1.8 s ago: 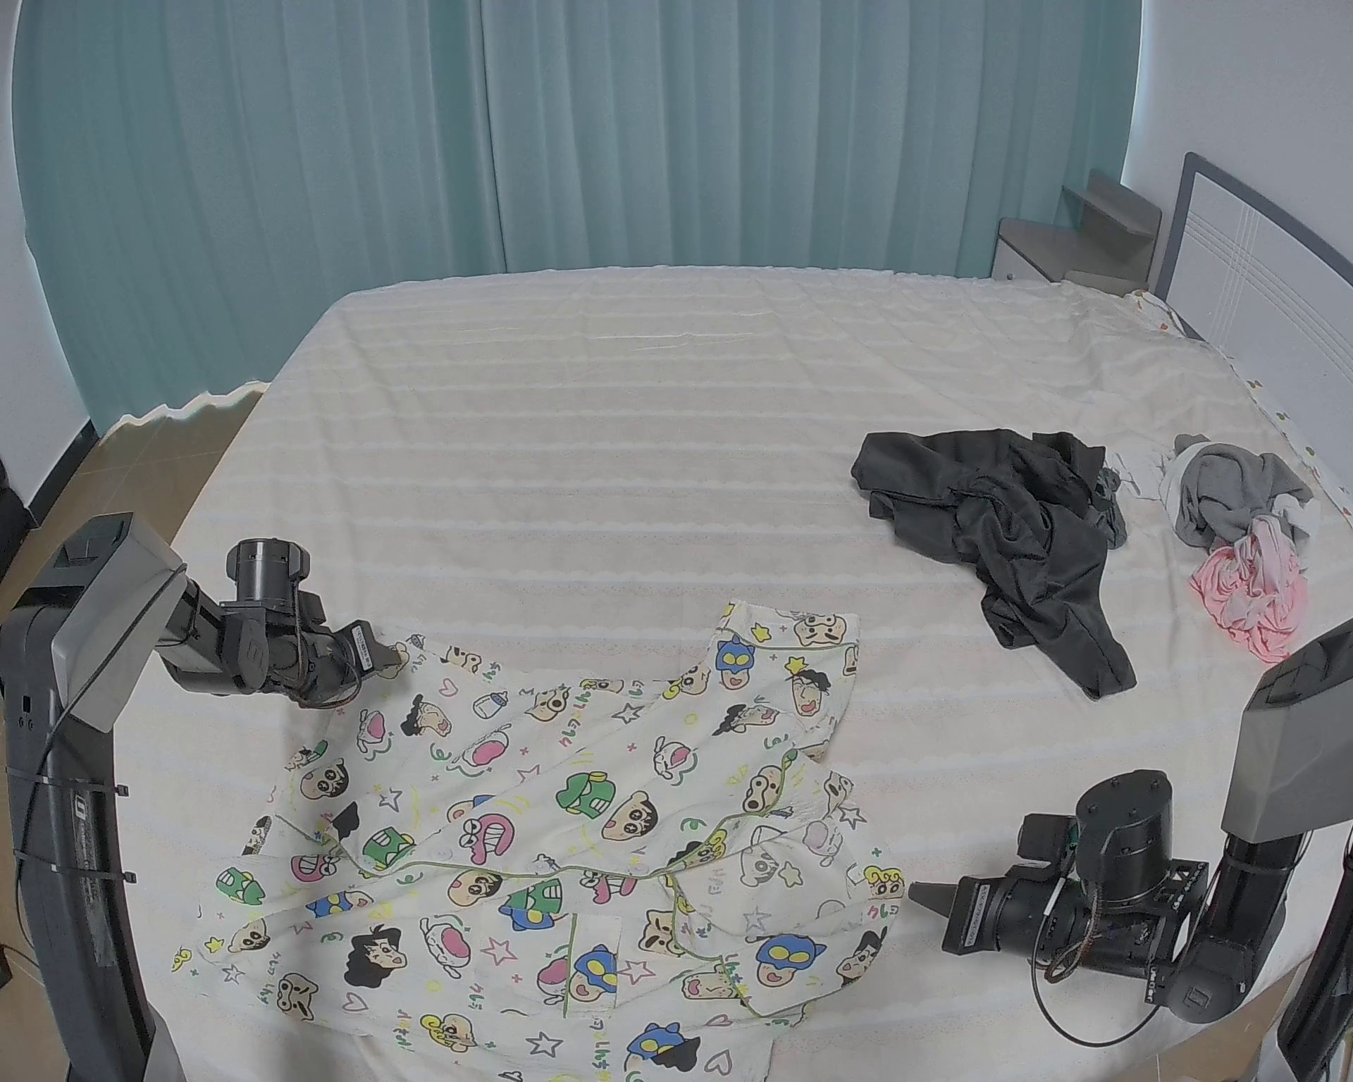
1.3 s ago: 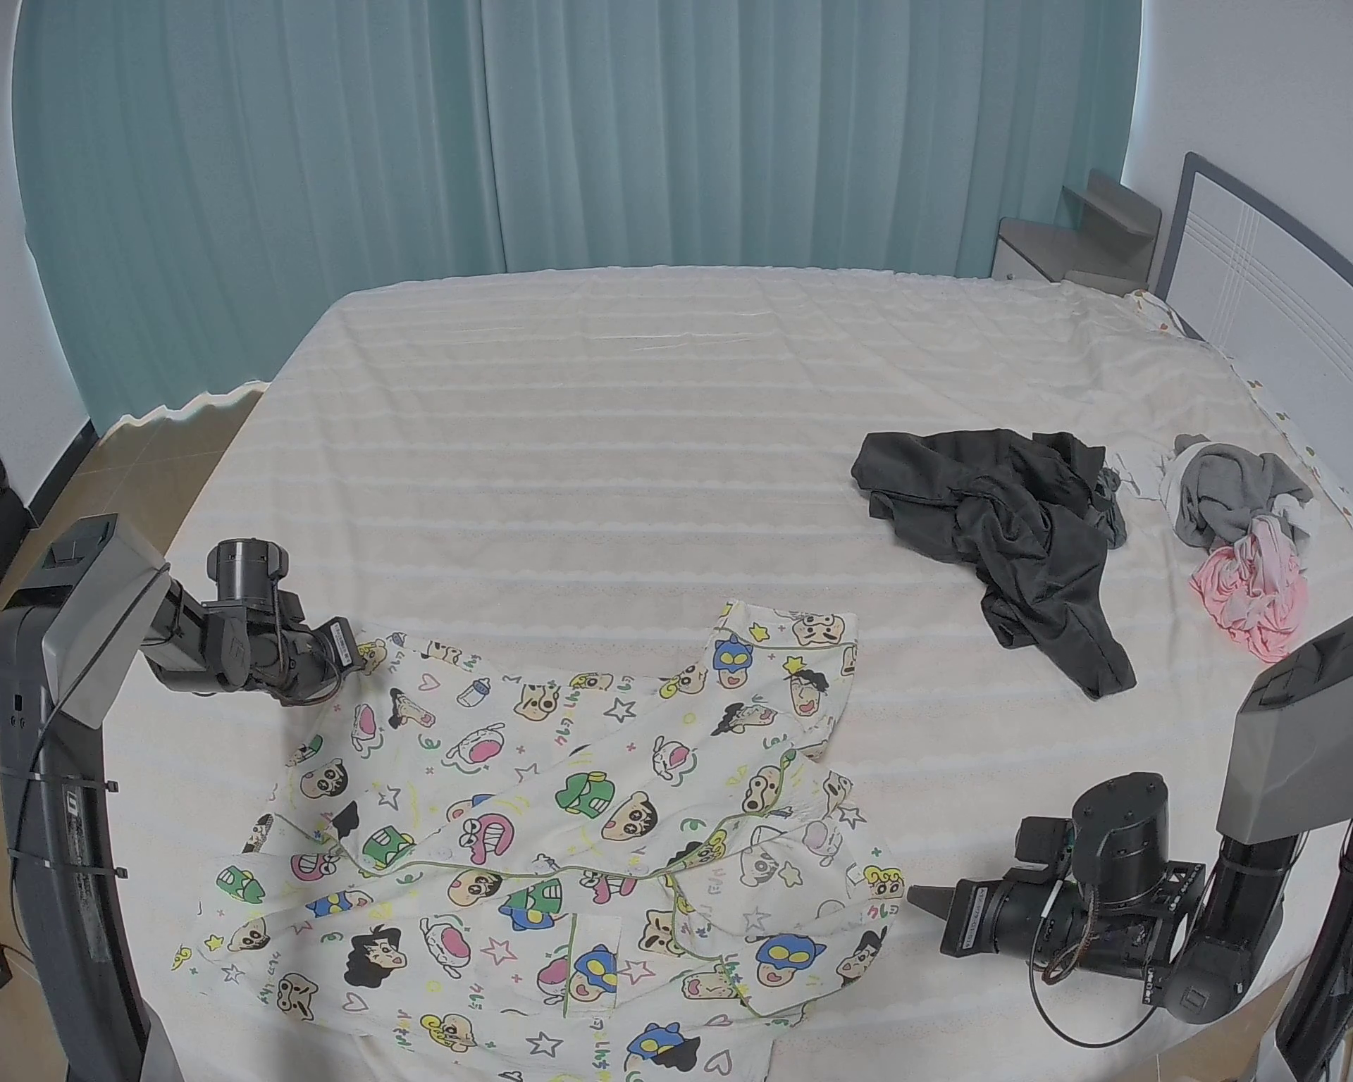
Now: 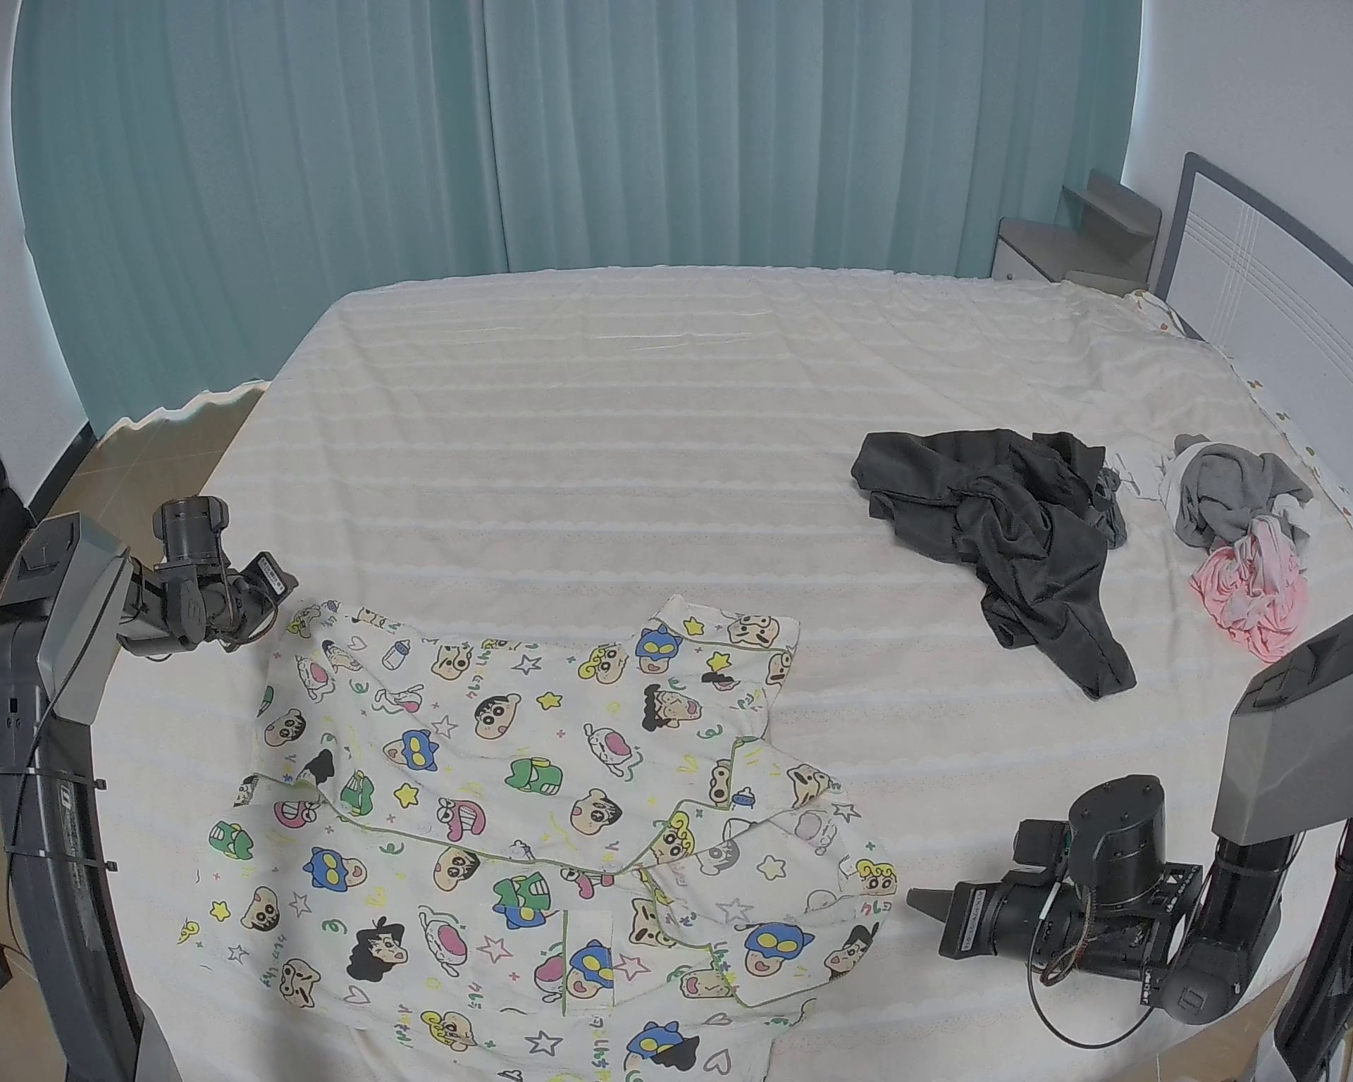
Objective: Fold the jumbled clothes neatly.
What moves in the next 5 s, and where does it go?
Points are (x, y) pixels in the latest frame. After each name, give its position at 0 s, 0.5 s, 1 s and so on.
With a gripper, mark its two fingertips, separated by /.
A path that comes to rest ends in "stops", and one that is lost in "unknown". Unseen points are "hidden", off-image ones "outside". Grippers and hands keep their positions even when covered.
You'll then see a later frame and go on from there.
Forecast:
robot's left gripper: (264, 607)/(288, 581) (248, 654)/(294, 594) (246, 720)/(282, 633) (261, 742)/(283, 640) (267, 749)/(288, 646) stops
robot's right gripper: (910, 884)/(914, 884) (888, 834)/(913, 836) (802, 696)/(867, 743) (785, 724)/(851, 775) (751, 741)/(819, 788) (776, 759)/(781, 763) (792, 707)/(796, 710) (802, 688)/(820, 702) (811, 701)/(878, 743) (813, 781)/(880, 806) (833, 814)/(840, 816)

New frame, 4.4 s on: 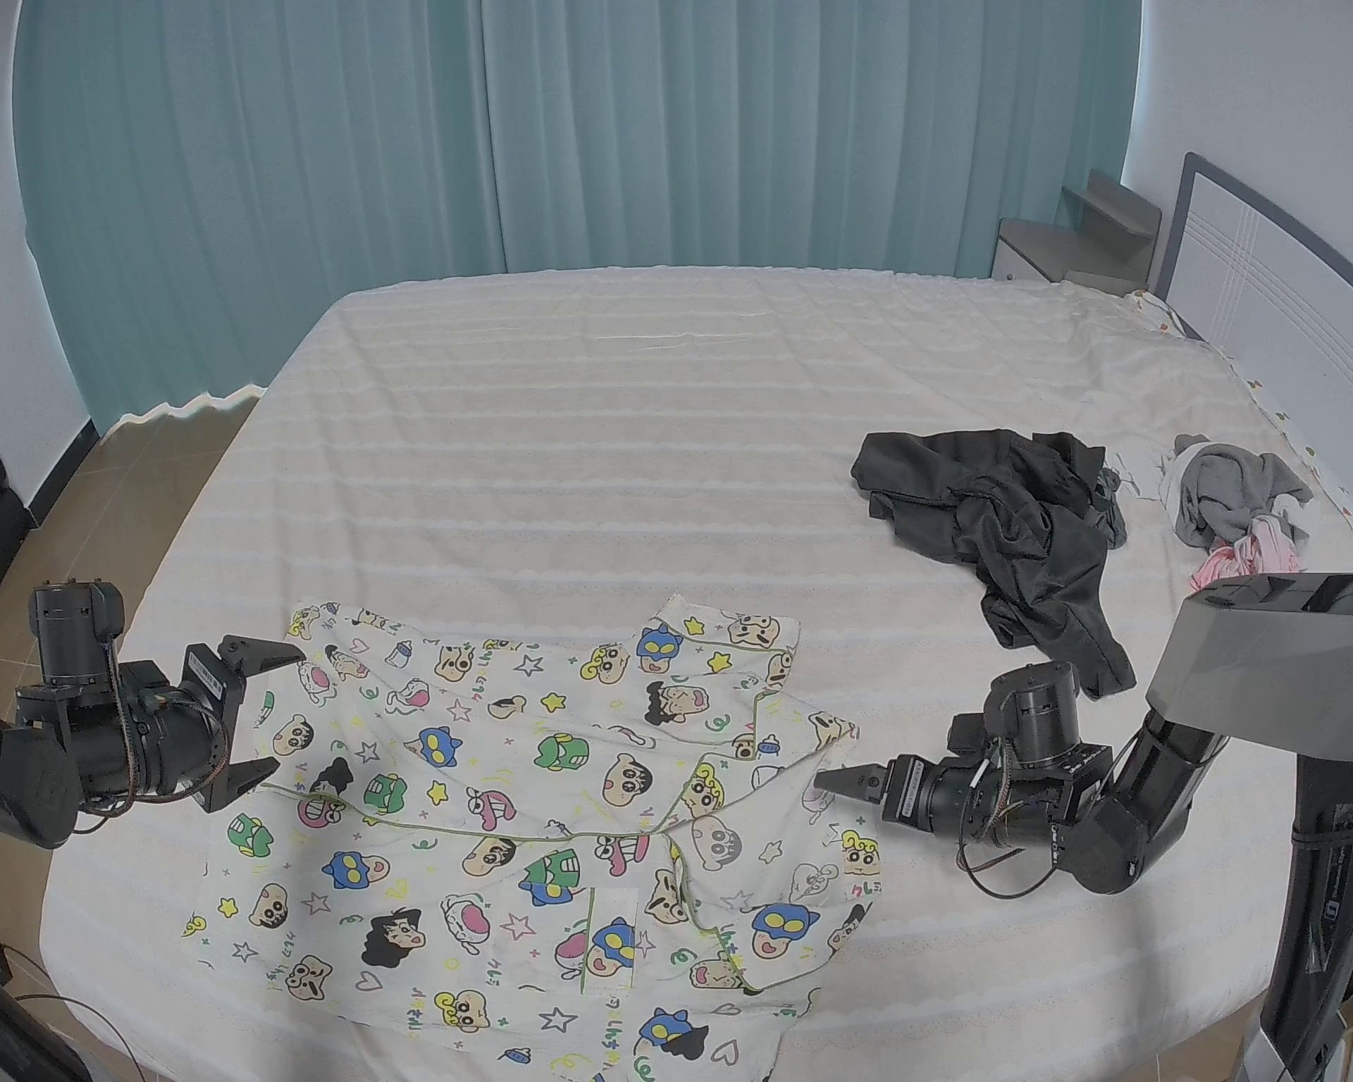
white cartoon-print pajama shirt: (548, 845) (548, 845) (548, 845) (550, 845) (550, 845) (562, 787) (571, 734) (573, 721) stops
robot's left gripper: (270, 757)/(291, 654) (270, 757)/(291, 654) (271, 756)/(292, 653) (283, 766)/(307, 663) (299, 790)/(325, 688) (291, 827)/(320, 729) (262, 820)/(296, 730) (256, 827)/(283, 737) stops
robot's right gripper: (817, 768)/(885, 795) (823, 811)/(844, 818) (875, 809)/(877, 810) (906, 808)/(909, 809) (882, 811)/(946, 830) (857, 866)/(928, 868) (821, 890)/(896, 884) (745, 925)/(831, 915) (727, 925)/(812, 917) (728, 941)/(794, 928) (751, 927)/(755, 926)

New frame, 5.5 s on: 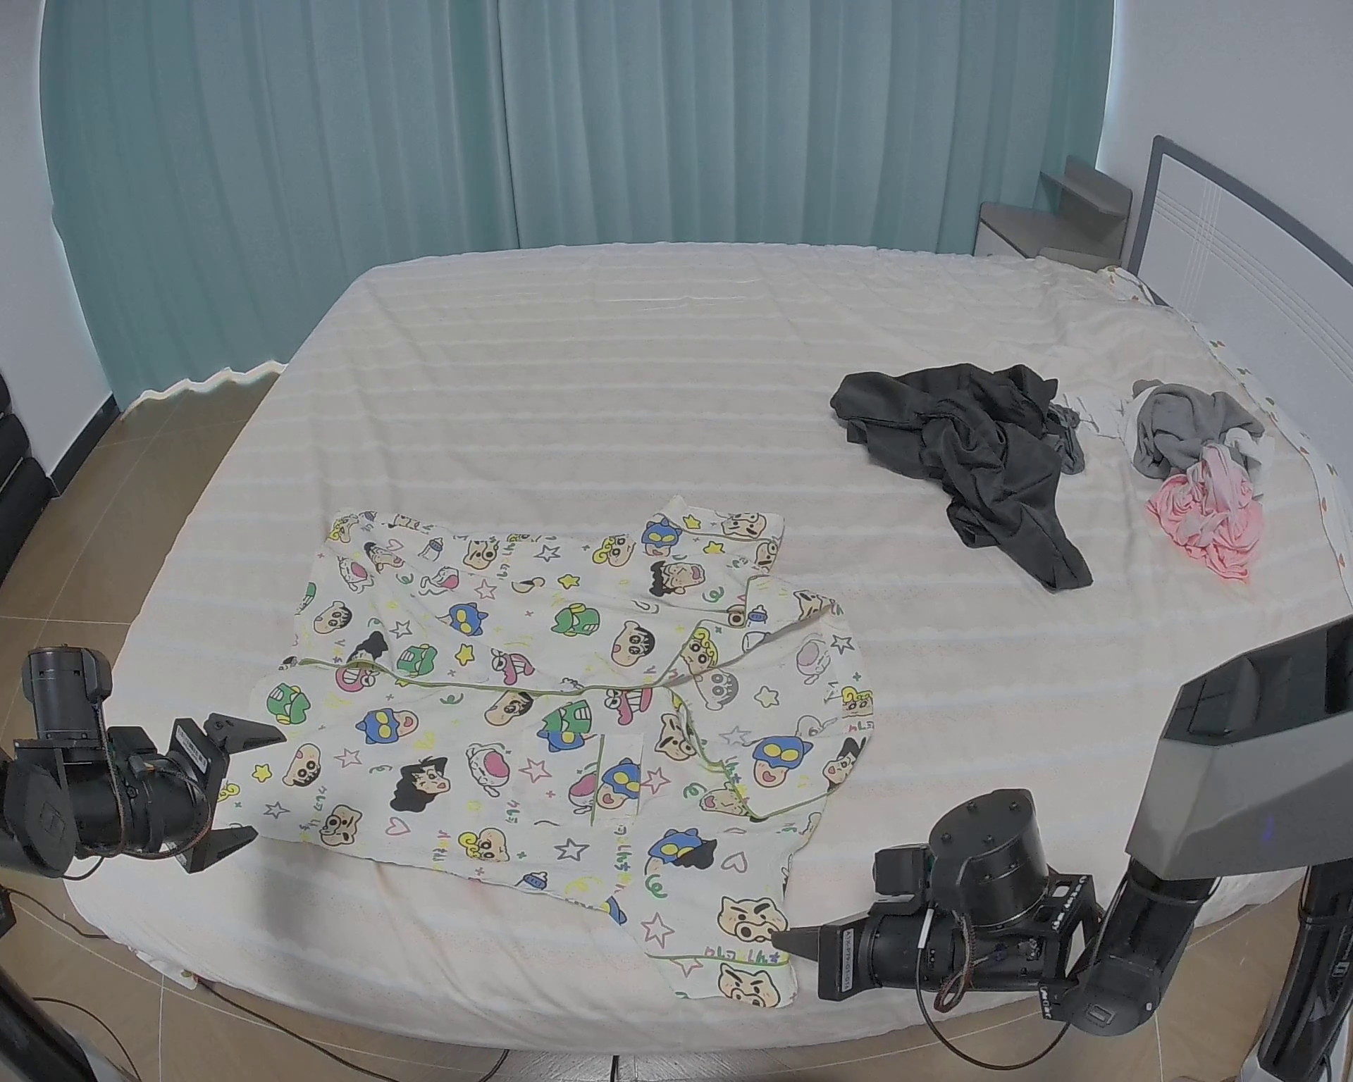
robot's right gripper: (773, 926)/(776, 925) (715, 925)/(774, 906) (685, 913)/(778, 892) (727, 886)/(816, 907) (734, 886)/(826, 912) (769, 893)/(856, 932) (772, 922)/(871, 938) (735, 906)/(838, 916) (739, 909)/(785, 912) (762, 914)/(767, 915) (815, 944)/(820, 944)

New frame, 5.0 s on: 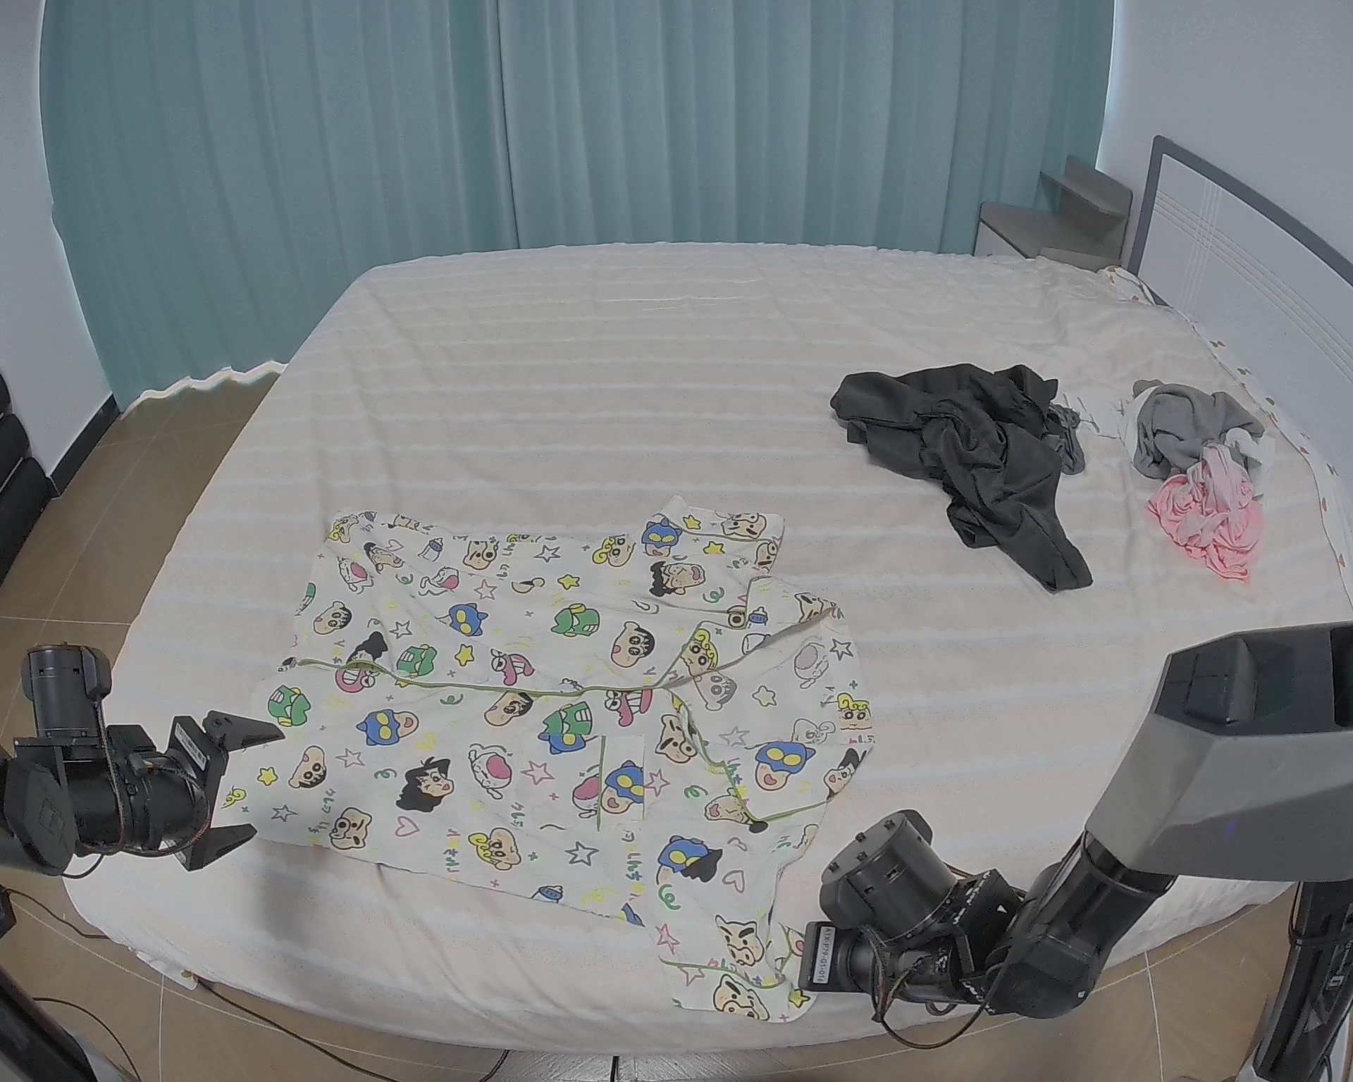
white cartoon-print pajama shirt: (579, 725) (584, 729) (584, 729) (584, 729) (596, 730) (638, 732) (685, 740) (685, 742) (681, 744) (672, 750) (665, 755)
robot's left gripper: (249, 825)/(273, 733) (249, 826)/(273, 734) (240, 819)/(280, 744) (237, 803)/(289, 741) (234, 815)/(283, 755) (228, 821)/(279, 766) (267, 868)/(335, 827) (316, 858)/(392, 822) (338, 861)/(342, 859) (318, 884)/(322, 882) (291, 904)/(295, 902)
robot's right gripper: (815, 944)/(820, 944) (832, 977)/(837, 977) (777, 970)/(872, 971) (802, 932)/(902, 940) (813, 936)/(911, 943) (818, 922)/(912, 934) (839, 898)/(926, 916) (848, 905)/(934, 922) (864, 916)/(951, 932) (866, 958)/(958, 955) (856, 985)/(949, 960)

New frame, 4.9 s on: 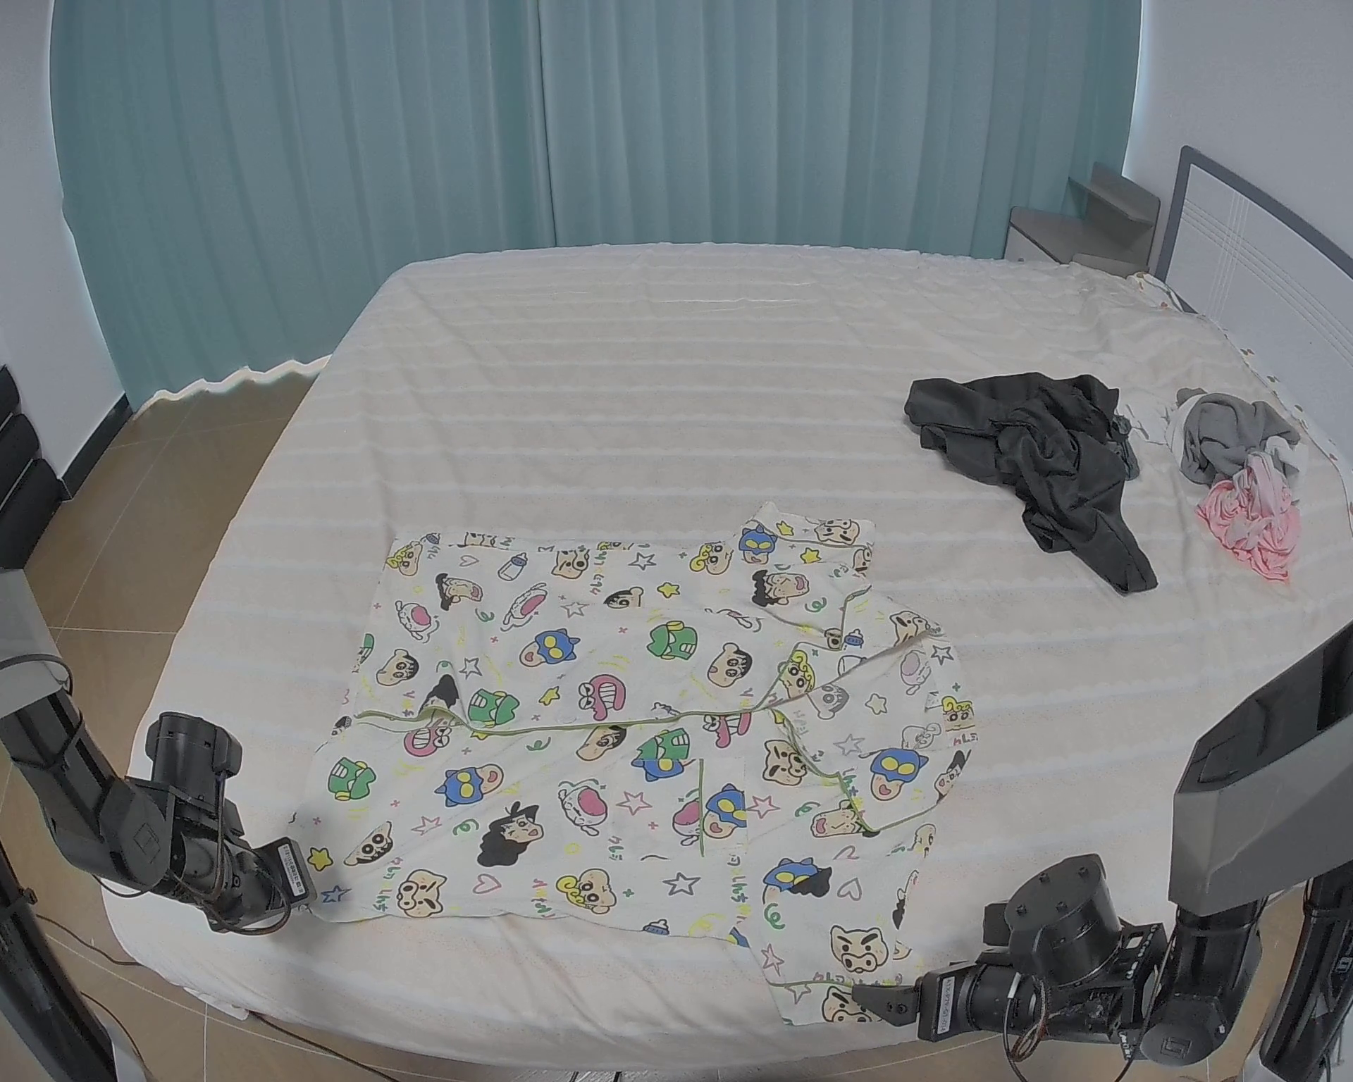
white cartoon-print pajama shirt: (666, 754) (662, 757) (662, 757) (662, 757) (664, 773) (663, 795) (661, 799) (658, 760) (653, 727) (653, 716) (653, 712)
robot's left gripper: (295, 900)/(299, 898) (287, 906)/(291, 904) (302, 906)/(306, 905) (300, 911)/(304, 910) (294, 928)/(298, 927) (293, 959)/(297, 958) (293, 973)/(297, 972) (284, 839)/(287, 837) (324, 718)/(328, 714) (356, 697)/(359, 694) (358, 694)/(369, 680)
robot's right gripper: (856, 979)/(949, 959) (828, 998)/(918, 959) (853, 982)/(862, 979) (871, 989)/(875, 987) (888, 1034)/(893, 1032) (909, 1061)/(913, 1059) (908, 1070)/(913, 1068) (916, 920)/(920, 919) (902, 769)/(906, 769) (898, 717)/(902, 718) (886, 691)/(891, 692)

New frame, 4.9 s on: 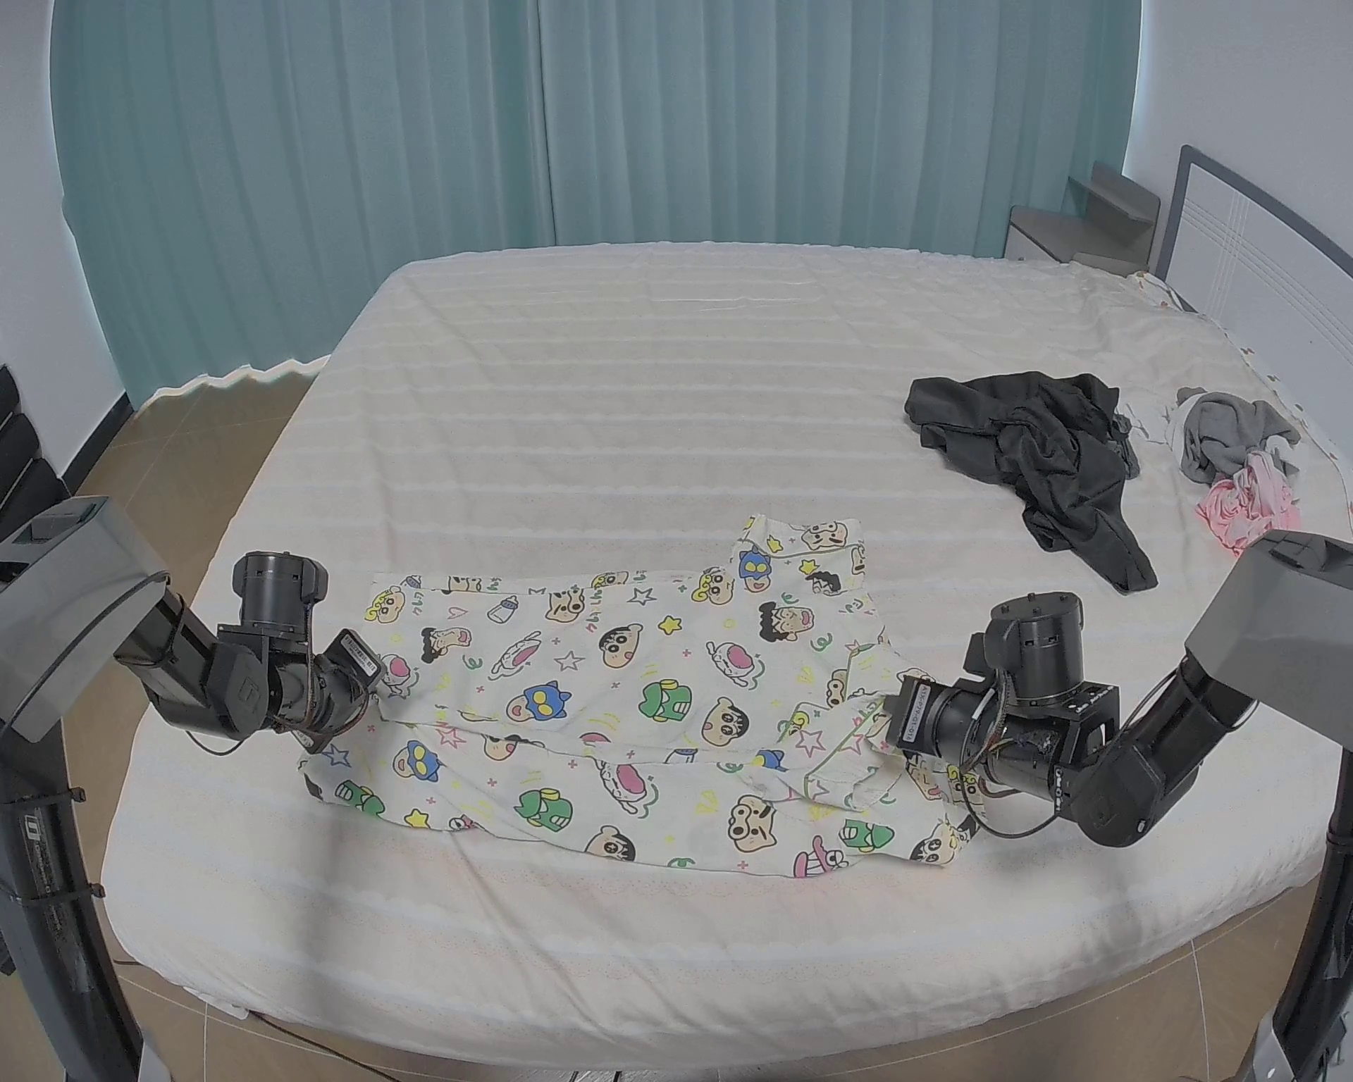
robot's left gripper: (361, 691)/(364, 686) (328, 714)/(378, 641) (298, 701)/(332, 605) (296, 765)/(313, 652) (299, 780)/(316, 667) (301, 780)/(319, 670) (303, 784)/(321, 674) (304, 786)/(322, 677) stops
robot's right gripper: (887, 692)/(891, 693) (877, 656)/(954, 688) (879, 663)/(942, 728) (843, 727)/(903, 794) (837, 735)/(896, 802) (835, 734)/(892, 802) (842, 745)/(889, 801) (869, 774)/(871, 777) (864, 731)/(866, 734) (836, 662)/(839, 664) (847, 638)/(850, 640)

